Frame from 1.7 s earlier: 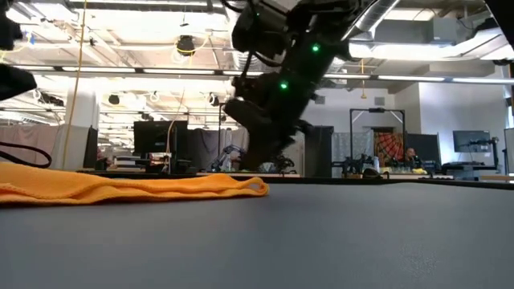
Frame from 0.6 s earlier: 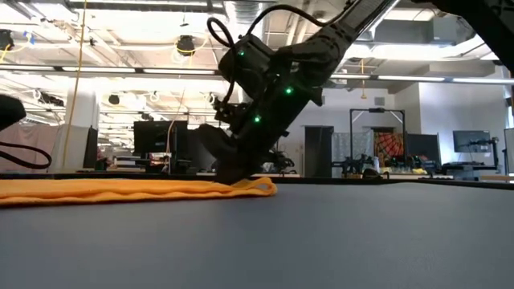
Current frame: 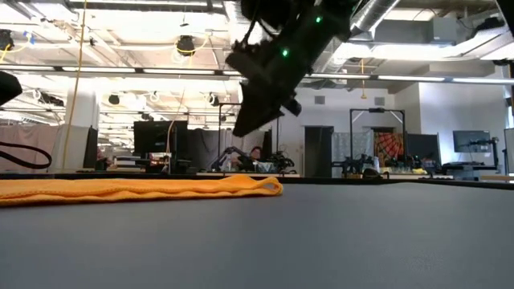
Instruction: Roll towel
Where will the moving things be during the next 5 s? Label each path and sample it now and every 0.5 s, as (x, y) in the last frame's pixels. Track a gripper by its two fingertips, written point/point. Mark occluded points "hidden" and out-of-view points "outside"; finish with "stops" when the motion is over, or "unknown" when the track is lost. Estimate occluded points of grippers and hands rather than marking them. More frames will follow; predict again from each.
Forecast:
right gripper: (238, 135)/(235, 132) (243, 146)/(237, 145) (247, 158)/(239, 157) (252, 169)/(240, 169) (264, 187)/(255, 179) (269, 184)/(265, 180) (275, 178)/(273, 175) (282, 172)/(280, 170) (290, 167)/(288, 165) (300, 172)/(290, 167) (247, 172)/(243, 170)

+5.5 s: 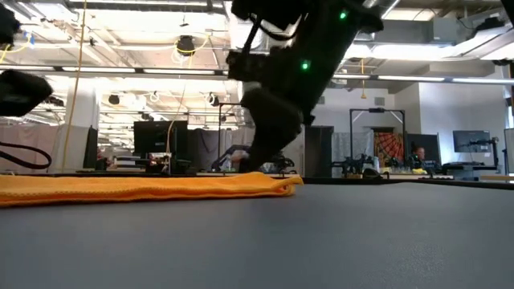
orange towel: (131, 188) (126, 190) (110, 188) stops
right gripper: (248, 171)/(244, 169) (272, 187)/(269, 185) (260, 182)/(258, 180) (211, 148)/(208, 145) (154, 108)/(151, 104) (114, 145)/(128, 142) (82, 175)/(110, 175) (81, 177)/(111, 178) (79, 183)/(103, 184) (80, 209)/(89, 205) (88, 209)/(94, 206)

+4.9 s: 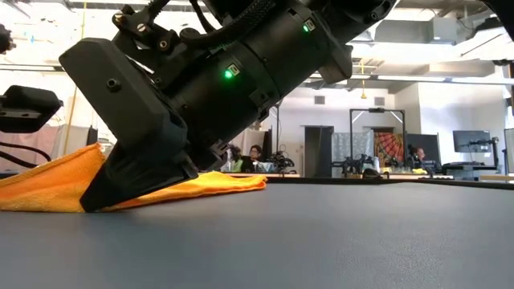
orange towel: (108, 185) (104, 186) (90, 188) (89, 191) (90, 193) (91, 195) (88, 200) (86, 203) stops
right gripper: (88, 209)/(94, 206) (90, 210)/(96, 206) (69, 219)/(78, 215) (71, 223)/(82, 219) (88, 228)/(98, 223) (97, 233)/(109, 228) (97, 242)/(113, 238) (58, 153)/(109, 150) (84, 85)/(133, 88) (68, 150)/(90, 150) (85, 214)/(104, 206)

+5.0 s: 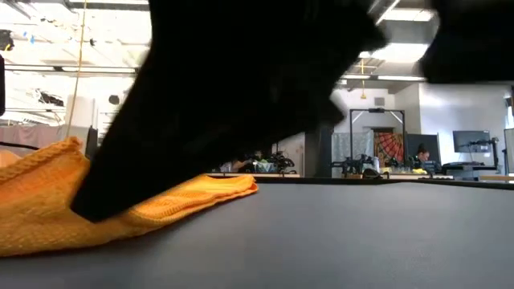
orange towel: (85, 203) (88, 206) (90, 211) (90, 210) (87, 220) (87, 223) (87, 226) (87, 227) (87, 227) (88, 229) (88, 231)
right gripper: (85, 214)/(104, 206) (84, 218)/(104, 210) (118, 233)/(135, 226) (121, 238)/(150, 234) (109, 252)/(144, 251) (100, 257)/(138, 255) (85, 261)/(127, 260) (77, 264)/(121, 263) (80, 264)/(123, 263) (74, 275)/(122, 274) (69, 284)/(123, 283)

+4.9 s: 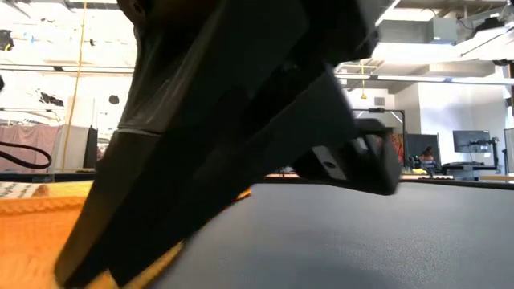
orange towel: (88, 231) (88, 231) (88, 230) (87, 227) (85, 224) (84, 218) (82, 210) (81, 202) (82, 200) (84, 204) (84, 208)
right gripper: (69, 283)/(122, 282) (63, 282)/(119, 282) (53, 270)/(103, 272) (33, 260)/(82, 263) (17, 254)/(68, 259) (13, 211)/(68, 216) (12, 158)/(71, 163) (10, 105)/(73, 110) (8, 120)/(81, 113) (26, 156)/(96, 140) (42, 174)/(103, 159)

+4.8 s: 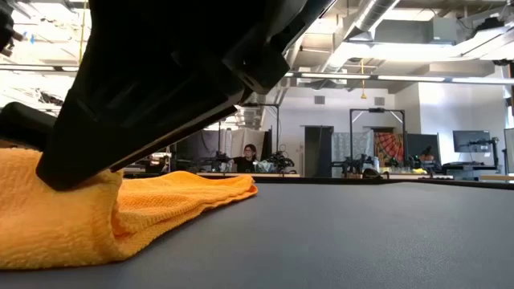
orange towel: (85, 210) (82, 206) (85, 208) (88, 209) (84, 209) (83, 211) (85, 214) (87, 218) (89, 223) (94, 223) (93, 218)
right gripper: (55, 182)/(109, 167) (22, 161)/(93, 148) (49, 173)/(96, 166) (63, 178)/(91, 176) (26, 147)/(55, 154) (9, 146)/(56, 156) (47, 186)/(114, 194) (25, 190)/(80, 197) (29, 199)/(72, 206) (113, 225)/(150, 230) (118, 223)/(156, 228)

